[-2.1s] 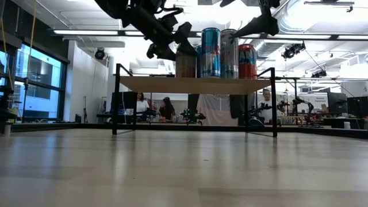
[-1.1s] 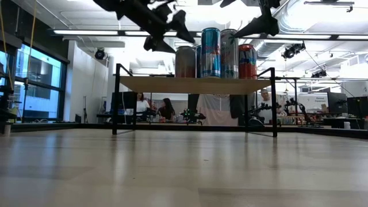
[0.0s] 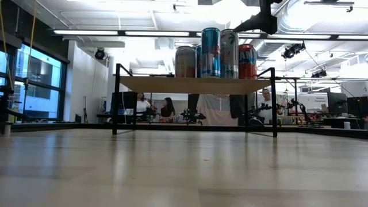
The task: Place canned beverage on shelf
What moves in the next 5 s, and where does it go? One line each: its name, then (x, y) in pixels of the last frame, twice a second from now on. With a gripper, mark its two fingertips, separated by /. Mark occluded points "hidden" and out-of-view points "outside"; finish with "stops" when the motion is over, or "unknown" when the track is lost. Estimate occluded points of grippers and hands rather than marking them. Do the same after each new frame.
pink and white Spindrift can: hidden hidden hidden hidden hidden (89, 3) (152, 18) (173, 40) (175, 51) (174, 52) (173, 55)
robot's left gripper: outside outside outside outside outside outside (147, 15)/(155, 8) (171, 39)/(176, 33) (175, 48)/(179, 43) (174, 47)/(179, 43) (180, 55)/(187, 51)
robot's right gripper: outside/(234, 32) outside/(232, 26) outside/(232, 26) outside/(235, 29) outside/(237, 32) (226, 2)/(235, 32) (223, 2)/(230, 26) outside/(224, 2) outside/(224, 3) stops

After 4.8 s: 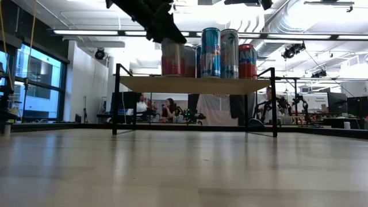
pink and white Spindrift can: (173, 55) (173, 55) (173, 55) (173, 55) (177, 56) (184, 57) (190, 58) stops
robot's left gripper: (177, 46)/(183, 42) (181, 49)/(189, 43) (180, 20)/(187, 6) (147, 30)/(153, 10) (159, 54)/(160, 54) (167, 62)/(168, 62) (181, 66)/(181, 66) (187, 50)/(187, 50) (199, 45)/(199, 45) (207, 47)/(207, 47) outside
robot's right gripper: outside/(224, 3) outside/(224, 3) outside/(224, 3) outside/(225, 6) outside/(226, 8) outside/(227, 10) outside/(227, 10) outside/(231, 14) stops

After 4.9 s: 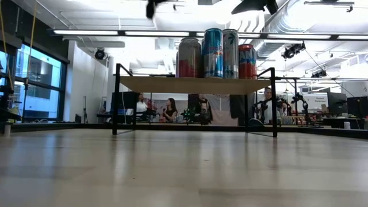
robot's left gripper: (189, 1)/(189, 1) outside outside outside (94, 9)/(94, 9) (97, 31)/(97, 31) (96, 30)/(96, 30) (93, 30)/(93, 30) (91, 45)/(91, 45) (91, 44)/(91, 44) (85, 40)/(85, 40)
robot's right gripper: outside/(230, 14) outside/(224, 8) outside (245, 1)/(245, 1) outside outside (264, 7)/(264, 7) (285, 35)/(285, 35) (285, 72)/(285, 72) (286, 63)/(286, 63) (289, 41)/(289, 41)

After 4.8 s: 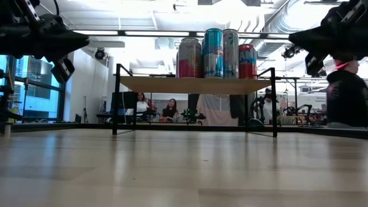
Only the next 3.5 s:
robot's left gripper: (89, 43)/(89, 43) (83, 39)/(83, 39) (82, 39)/(82, 39) (84, 41)/(84, 41) stops
robot's right gripper: (289, 38)/(289, 38) (288, 45)/(288, 45) (288, 49)/(288, 49) stops

